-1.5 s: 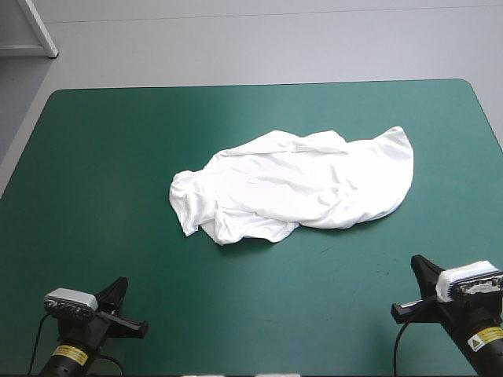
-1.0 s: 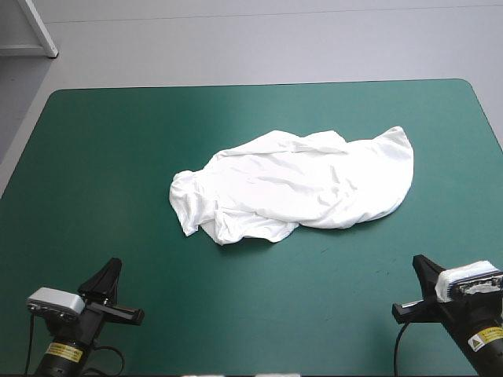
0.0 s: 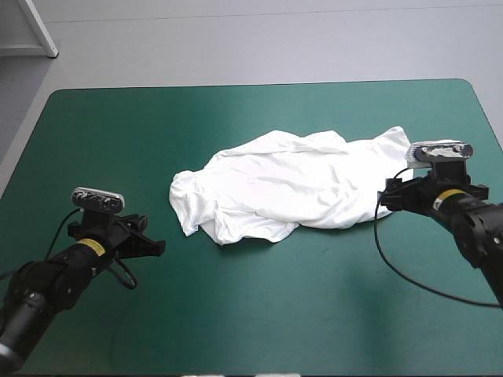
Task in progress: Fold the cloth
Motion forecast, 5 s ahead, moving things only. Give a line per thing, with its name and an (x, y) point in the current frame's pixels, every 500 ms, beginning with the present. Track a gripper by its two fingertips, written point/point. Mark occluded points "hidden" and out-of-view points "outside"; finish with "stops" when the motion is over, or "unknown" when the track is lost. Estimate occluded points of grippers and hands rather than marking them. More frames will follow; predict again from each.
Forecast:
white T-shirt: (295, 184) (295, 184) (295, 184) (296, 184) (296, 184) (297, 183) (284, 152) (265, 157) (286, 191) (292, 206) (292, 206)
left gripper: (128, 218)/(145, 218) (149, 212)/(163, 220) (169, 206)/(181, 222) (186, 204)/(194, 223) (188, 209)/(193, 217) (178, 187)/(182, 191) (83, 113)/(90, 116) (11, 104)/(12, 107) (93, 140)/(97, 142) (165, 130)/(171, 132) (122, 128)/(156, 122)
right gripper: (391, 181)/(437, 177) (394, 178)/(432, 173) (397, 175)/(428, 170) (397, 169)/(419, 163) (398, 158)/(407, 155) (410, 135)/(414, 133) (470, 98)/(476, 97) outside (452, 100)/(457, 98) (402, 102)/(408, 101) (387, 105)/(420, 102)

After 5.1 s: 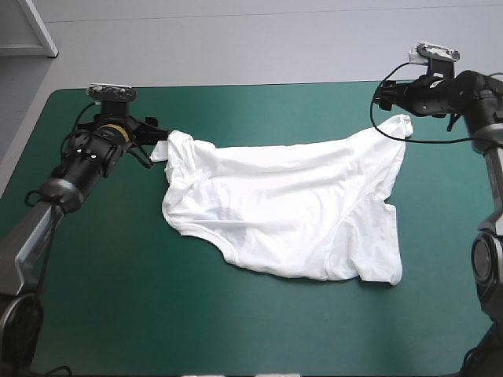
white T-shirt: (292, 206) (292, 206) (292, 206) (292, 206) (292, 206) (292, 206) (290, 203) (276, 154) (267, 119) (263, 144) (260, 186)
left gripper: (116, 127)/(154, 120) (128, 162)/(160, 158) (141, 196)/(166, 193) (157, 205)/(176, 197) (167, 207)/(178, 202) (171, 208)/(175, 206) (160, 199)/(164, 197) (99, 92)/(105, 93) (53, 13)/(60, 16) outside (118, 30)/(124, 32)
right gripper: (385, 105)/(421, 102) (380, 179)/(416, 175) (376, 251)/(411, 246) (384, 284)/(420, 280) (378, 273)/(411, 271) (364, 274)/(389, 271) (373, 259)/(379, 259) (447, 148)/(450, 147) (501, 64)/(501, 64) outside (417, 60)/(423, 58)

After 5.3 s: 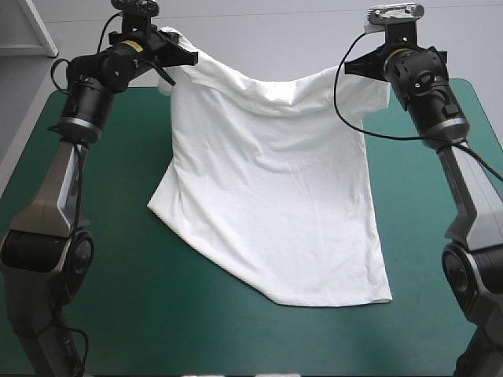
white T-shirt: (273, 181) (277, 196) (277, 196) (277, 196) (277, 196) (277, 196) (277, 196) (277, 195) (266, 150) (266, 122) (268, 163)
left gripper: (171, 35)/(177, 36) (198, 91)/(206, 90) (178, 125)/(190, 126) (157, 159)/(174, 162) (139, 188)/(157, 195) (147, 197)/(163, 204) (157, 204)/(166, 209) (162, 203)/(167, 206) (144, 116)/(148, 118) (71, 22)/(76, 25) (107, 31)/(113, 34)
right gripper: (377, 63)/(383, 62) (366, 103)/(373, 102) (371, 149)/(388, 148) (376, 195)/(403, 193) (378, 241)/(411, 239) (377, 267)/(409, 266) (373, 283)/(397, 282) (367, 272)/(378, 272) (386, 161)/(392, 160) outside (399, 38)/(405, 37)

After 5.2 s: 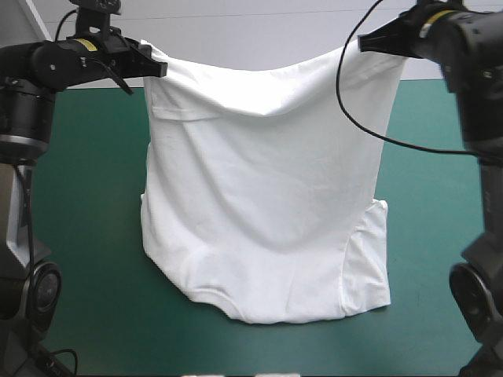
white T-shirt: (267, 185) (260, 184) (259, 192) (259, 192) (259, 192) (259, 192) (258, 192) (258, 192) (254, 188) (245, 149) (247, 106)
left gripper: (145, 48)/(150, 50) (172, 81)/(180, 80) (170, 112)/(184, 111) (140, 135)/(161, 139) (128, 188)/(151, 192) (138, 211)/(154, 214) (151, 211)/(158, 213) (152, 211)/(157, 213) (150, 205)/(154, 207) (118, 111)/(124, 113) (61, 13)/(69, 16)
right gripper: (399, 38)/(405, 37) (345, 82)/(359, 80) (326, 114)/(351, 110) (337, 121)/(369, 117) (358, 184)/(392, 180) (362, 234)/(393, 231) (355, 253)/(382, 252) (348, 246)/(369, 247) (348, 234)/(353, 235) (367, 135)/(373, 133) (427, 23)/(435, 19)

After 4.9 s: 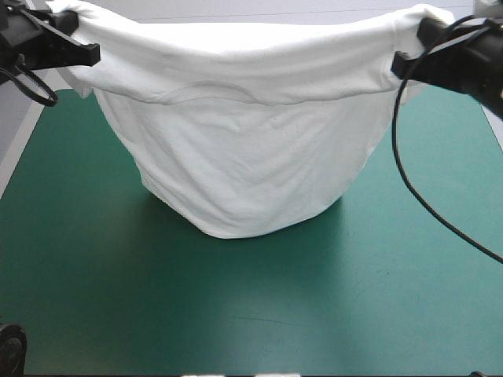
white T-shirt: (247, 106) (248, 106) (241, 135) (241, 146) (241, 167) stops
left gripper: (69, 15)/(76, 18) (19, 4)/(26, 7) (97, 14)/(104, 17) (150, 40)/(156, 42) (166, 79)/(174, 78) (148, 93)/(163, 85) (119, 147)/(141, 147) (105, 207)/(129, 208) (110, 216)/(134, 214) (123, 214)/(131, 213) (125, 205)/(130, 205)
right gripper: (421, 25)/(428, 21) (461, 8)/(468, 6) (396, 32)/(403, 30) (341, 56)/(347, 55) (326, 91)/(340, 89) (346, 80)/(381, 77) (370, 122)/(406, 119) (383, 205)/(418, 203) (378, 236)/(413, 234) (354, 234)/(383, 233) (349, 223)/(363, 223)

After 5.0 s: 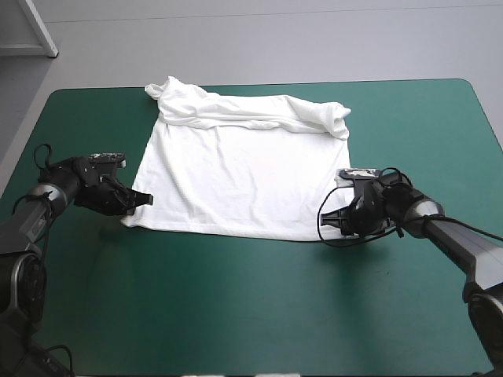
white T-shirt: (241, 167) (225, 135) (228, 125) (231, 115) (234, 106) (241, 120) (247, 134) (253, 177) (256, 221) (261, 236) (262, 238)
left gripper: (128, 213)/(133, 213) (88, 115)/(93, 118) outside outside outside outside (148, 155)/(152, 156) (126, 235)/(131, 236) (103, 294)/(108, 294) (113, 324)/(119, 324) (109, 324)/(134, 323)
right gripper: (347, 232)/(362, 232) (373, 118)/(379, 116) outside outside outside outside (336, 128)/(342, 127) (360, 228)/(365, 227) (383, 321)/(389, 320) (388, 351)/(395, 350) (378, 342)/(413, 338)

